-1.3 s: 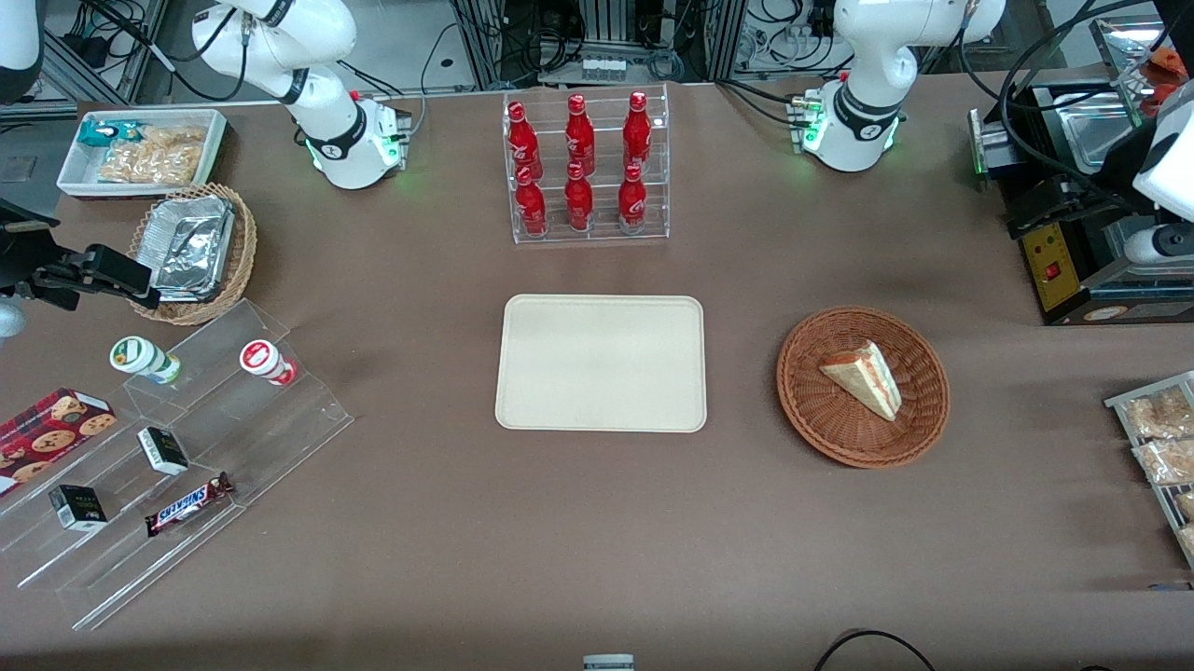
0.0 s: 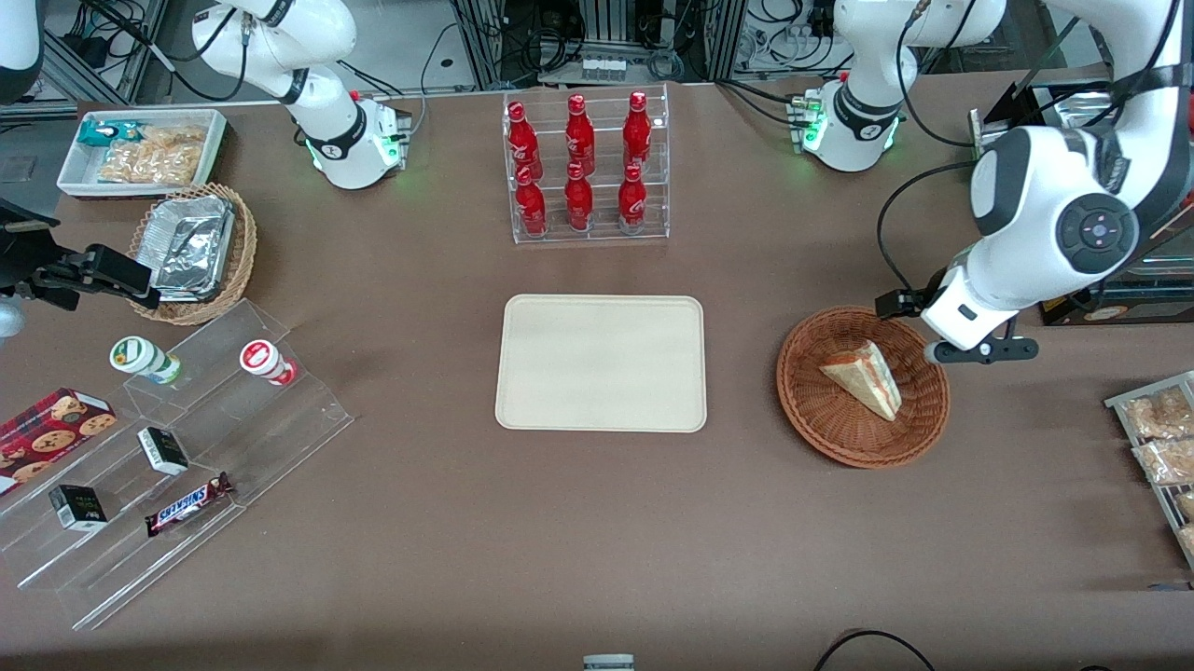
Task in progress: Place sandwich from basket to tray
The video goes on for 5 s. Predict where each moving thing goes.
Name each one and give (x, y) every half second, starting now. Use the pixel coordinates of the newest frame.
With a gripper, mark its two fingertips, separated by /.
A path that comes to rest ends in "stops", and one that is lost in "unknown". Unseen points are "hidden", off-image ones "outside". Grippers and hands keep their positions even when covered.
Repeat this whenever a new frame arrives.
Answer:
triangular sandwich: (864, 378) (864, 378) (864, 378) (864, 378) (864, 378) (864, 378) (864, 373) (783, 377) (679, 378) (616, 364) (603, 358)
gripper: (884, 316)/(942, 312) (869, 325)/(922, 314) (851, 340)/(895, 315) (851, 362)/(883, 327) (854, 372)/(883, 335) (851, 379)/(869, 349) (859, 367)/(867, 357) (774, 347)/(783, 343) (677, 355)/(685, 354) (616, 342)/(624, 341) (594, 331)/(602, 330)

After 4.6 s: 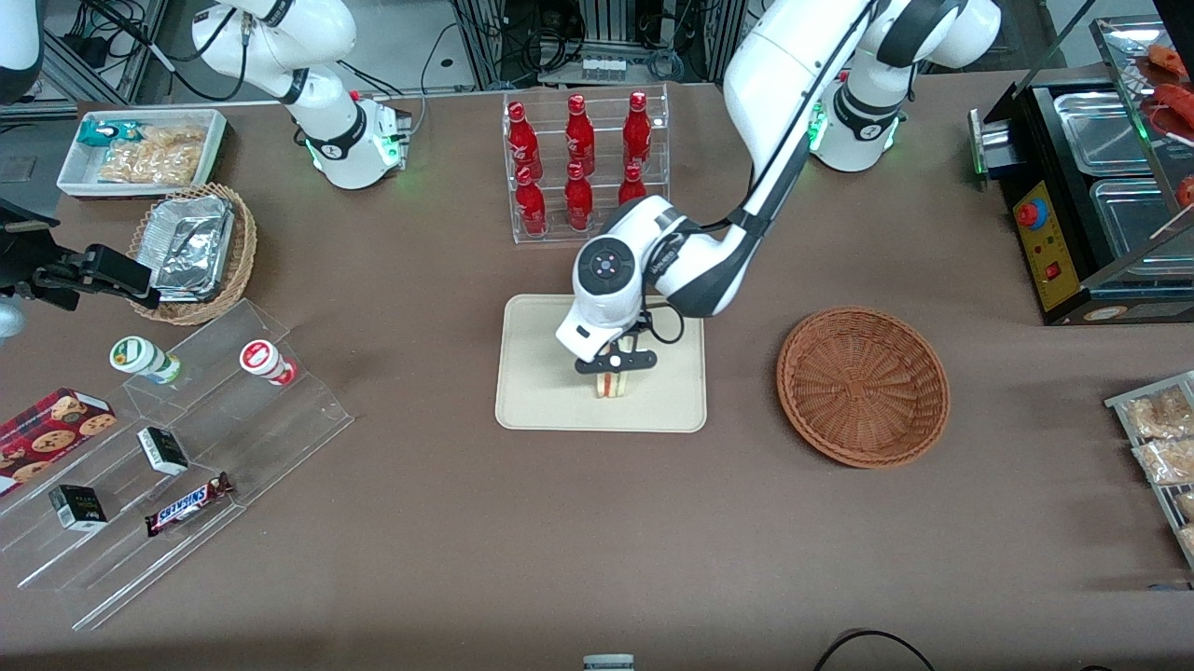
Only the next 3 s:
gripper: (611, 339)/(618, 338) (595, 332)/(602, 330) (577, 338)/(615, 333) (585, 322)/(639, 315) (673, 328)/(730, 311) (789, 310)/(852, 300) (872, 268)/(940, 266)

